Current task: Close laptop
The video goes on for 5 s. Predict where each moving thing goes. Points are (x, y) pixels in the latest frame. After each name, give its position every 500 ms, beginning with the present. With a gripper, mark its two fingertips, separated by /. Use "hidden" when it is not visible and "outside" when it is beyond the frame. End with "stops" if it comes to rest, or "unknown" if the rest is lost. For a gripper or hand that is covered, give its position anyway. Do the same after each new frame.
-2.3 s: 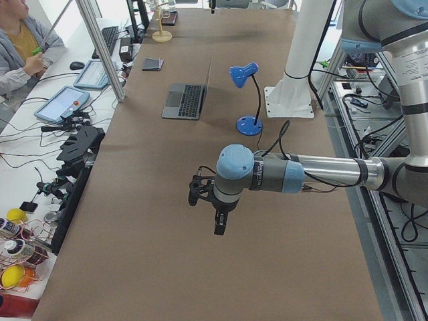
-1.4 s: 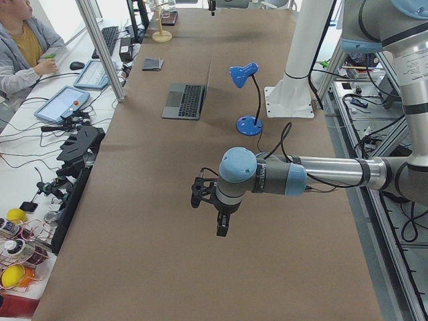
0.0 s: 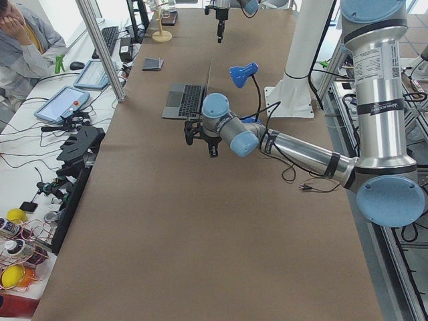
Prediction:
left gripper: (213, 157)/(214, 155) (215, 120)/(216, 118) (215, 108)/(216, 106) (215, 99)/(216, 97) (215, 90)/(216, 89) (212, 88)/(213, 87) (208, 88)/(209, 86) (199, 89)/(199, 88) (187, 92)/(187, 90) (175, 94)/(175, 93) (170, 100)/(171, 99)
right gripper: (219, 43)/(219, 41) (227, 49)/(227, 48) (225, 53)/(225, 52) (222, 56)/(222, 55) (219, 60)/(219, 58) (214, 60)/(214, 59) (210, 60)/(210, 58) (201, 61)/(201, 60) (191, 63)/(191, 62) (181, 65)/(181, 64) (174, 72)/(174, 70)

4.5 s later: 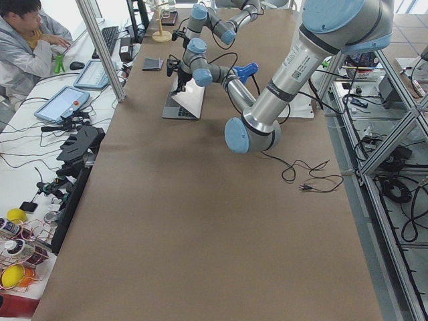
left gripper: (174, 94)/(175, 93) (170, 100)/(170, 99) (168, 105)/(169, 104) (167, 110)/(167, 108) (178, 103)/(179, 101) (191, 121)/(192, 120) (204, 157)/(204, 155) (217, 193)/(217, 191) (222, 212)/(223, 209) (223, 217)/(224, 214) (224, 222)/(225, 220)
right gripper: (181, 66)/(181, 64) (174, 72)/(174, 71) (173, 77)/(173, 76) (172, 81)/(172, 80) (177, 59)/(177, 58) outside outside outside outside outside outside

